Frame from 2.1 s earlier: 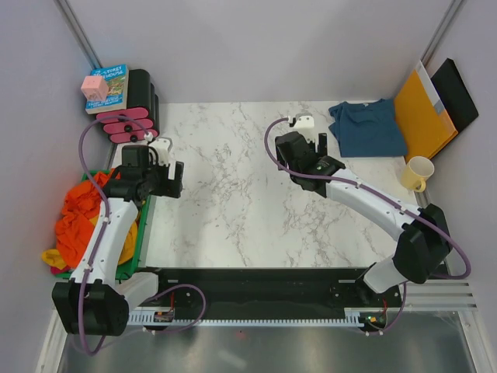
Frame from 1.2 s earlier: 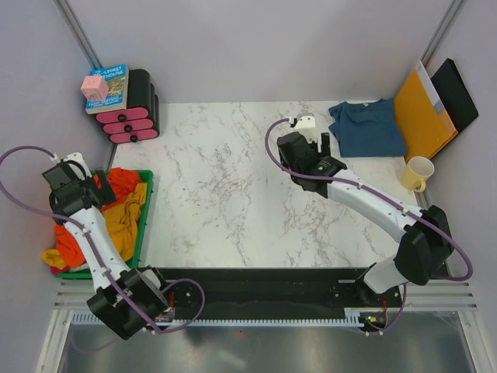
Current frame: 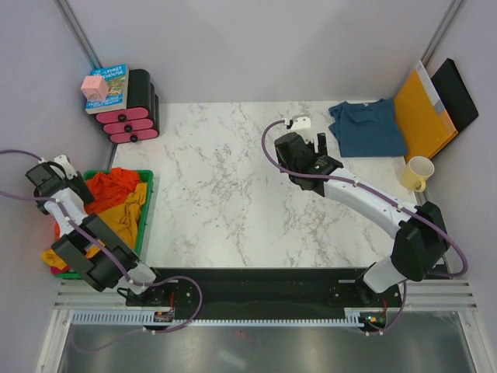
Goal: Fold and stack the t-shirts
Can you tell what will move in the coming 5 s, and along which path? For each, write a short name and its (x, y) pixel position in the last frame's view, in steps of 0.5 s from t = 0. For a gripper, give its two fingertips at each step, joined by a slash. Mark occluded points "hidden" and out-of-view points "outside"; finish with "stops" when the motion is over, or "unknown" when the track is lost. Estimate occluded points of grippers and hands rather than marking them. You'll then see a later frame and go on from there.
orange t-shirt: (92, 211) (103, 192) (123, 156) (193, 167) (220, 179) (248, 191) (263, 199) stops
robot's left gripper: (84, 202)/(92, 198) (89, 198)/(89, 198) (120, 83)/(120, 83) (221, 103)/(221, 103) (272, 156)/(272, 156) (294, 111)/(294, 111) (267, 152)/(280, 171) (215, 151)/(234, 162) (181, 167)/(201, 174) (183, 169)/(203, 175) (183, 173)/(203, 179)
robot's right gripper: (291, 159)/(318, 155) (291, 158)/(318, 155) (289, 155)/(316, 153) (294, 153)/(323, 152) (308, 158)/(338, 160) (319, 166)/(349, 170) (318, 168)/(348, 172) (312, 195)/(331, 197) (296, 196)/(312, 199) (283, 197)/(293, 197) (288, 186)/(288, 186)

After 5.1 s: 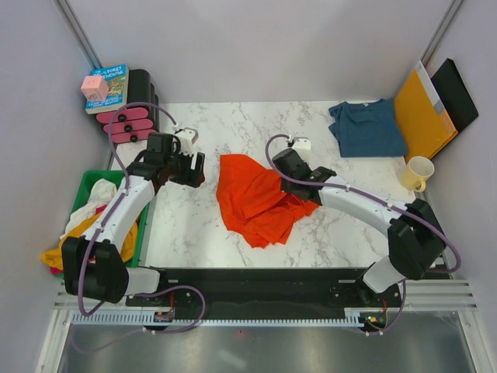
orange t-shirt: (261, 200) (262, 199) (262, 199) (259, 188) (249, 154) (249, 165) (241, 156) (247, 172) (247, 171) (245, 166) (245, 165)
robot's left gripper: (184, 173)/(204, 179) (209, 191)/(226, 198) (218, 198)/(231, 205) (206, 173)/(206, 173) (159, 138)/(159, 138) (145, 123)/(145, 123) (142, 119)/(142, 119) (131, 123)/(131, 123) (152, 144)/(152, 144) (147, 122)/(171, 123) (156, 156)/(179, 161)
robot's right gripper: (289, 182)/(289, 182) (301, 186)/(301, 186) (302, 186)/(302, 186) (322, 159)/(322, 159) (350, 145)/(350, 145) (354, 135)/(354, 135) (356, 135)/(356, 135) (372, 131)/(372, 131) (341, 150)/(341, 150) (326, 132)/(347, 137) (310, 175)/(327, 177)

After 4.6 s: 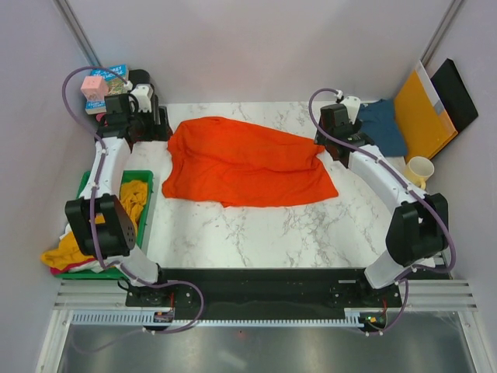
orange t-shirt: (245, 165) (245, 165) (245, 165) (245, 165) (245, 165) (245, 165) (246, 165) (247, 163) (249, 158) (250, 153) (253, 153)
robot's left gripper: (148, 131)/(172, 132) (158, 164)/(180, 168) (160, 174)/(181, 178) (161, 178)/(182, 182) (162, 182)/(183, 186) (165, 189)/(185, 194) (172, 202)/(190, 209) (174, 193)/(191, 201) (184, 184)/(184, 184) (197, 137)/(197, 137) (187, 149)/(206, 155)
robot's right gripper: (325, 136)/(345, 141) (314, 187)/(330, 190) (323, 190)/(336, 195) (323, 189)/(335, 195) (324, 194)/(333, 198) (331, 197)/(331, 197) (333, 199)/(333, 199) (333, 198)/(333, 198) (333, 199)/(333, 199) (333, 199)/(333, 199) (329, 193)/(329, 193)

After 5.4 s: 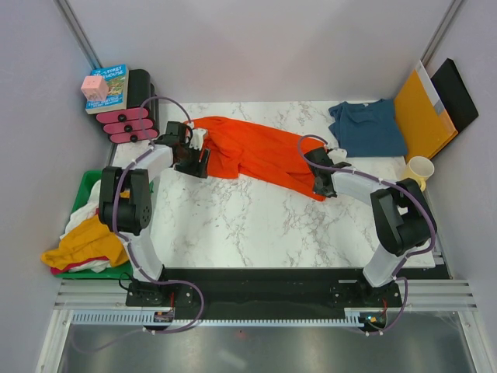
orange t-shirt: (255, 153) (255, 153) (255, 153) (248, 149) (251, 149) (254, 160) (265, 156) (253, 166) (243, 140) (228, 122) (207, 139)
robot's left gripper: (192, 172)/(207, 177) (196, 169)/(210, 174) (201, 168)/(201, 168) (186, 168)/(186, 168) (145, 138)/(145, 138) (105, 113)/(105, 113) (98, 91)/(98, 91) (105, 115)/(105, 115) (121, 88)/(121, 88) (67, 44)/(67, 44) (29, 83)/(29, 83)
robot's right gripper: (326, 193)/(326, 193) (326, 193)/(326, 193) (325, 193)/(325, 193) (332, 178)/(332, 178) (365, 122)/(365, 122) (402, 96)/(402, 96) (411, 104)/(411, 104) (392, 128)/(392, 128) (345, 115)/(345, 115) (360, 71)/(360, 71) (380, 60)/(380, 60)

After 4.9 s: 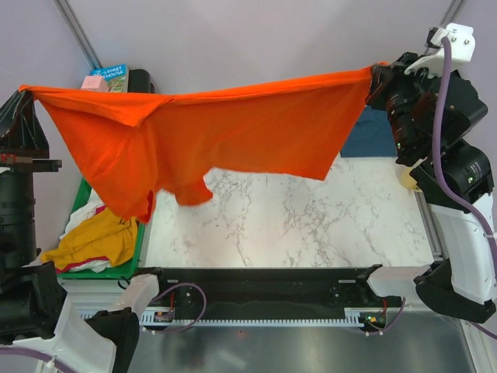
orange t-shirt: (202, 130) (235, 190) (244, 178) (244, 169) (246, 162) (247, 164) (247, 168) (247, 170) stops
robot's left gripper: (25, 83)/(25, 83) (110, 92)/(110, 92) (154, 108)/(154, 108) (164, 91)/(164, 91) (178, 75)/(178, 75) (179, 90)/(179, 90) (184, 109)/(184, 109) (184, 125)/(184, 125) (183, 149)/(183, 149) (180, 157)/(180, 157) (169, 152)/(190, 156)
robot's right gripper: (378, 64)/(378, 64) (335, 90)/(335, 90) (323, 120)/(323, 120) (321, 118)/(321, 118) (326, 113)/(326, 113) (323, 115)/(323, 115) (328, 117)/(328, 117) (329, 137)/(329, 137) (329, 141)/(329, 141) (329, 152)/(329, 152) (320, 146)/(340, 153)

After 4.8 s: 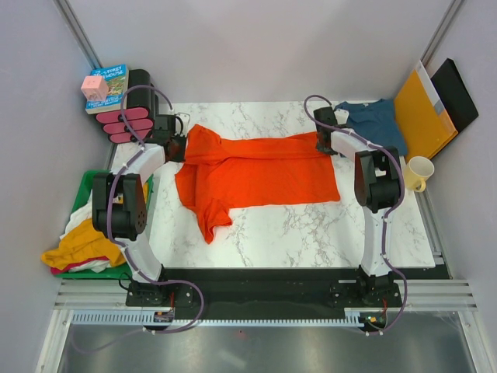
orange t-shirt: (247, 173) (247, 173) (247, 174) (245, 178) (242, 191) (240, 198) (240, 198) (240, 198) (240, 199) (240, 199) (244, 186)
robot's left gripper: (179, 157)/(180, 157) (174, 145)/(191, 148) (197, 180)/(197, 180) (196, 199)/(196, 199) (188, 214)/(188, 214) (185, 183)/(194, 188) (187, 197)/(195, 202) (187, 206)/(193, 210) (194, 171)/(199, 173) (200, 171)/(204, 172) (199, 160)/(203, 161)
robot's right gripper: (328, 151)/(330, 152) (316, 137)/(330, 142) (303, 172)/(303, 172) (301, 182)/(301, 182) (295, 203)/(295, 203) (281, 184)/(292, 186) (265, 218)/(273, 217) (251, 214)/(259, 212) (295, 154)/(298, 154) (292, 166)/(295, 166) (293, 151)/(296, 152)

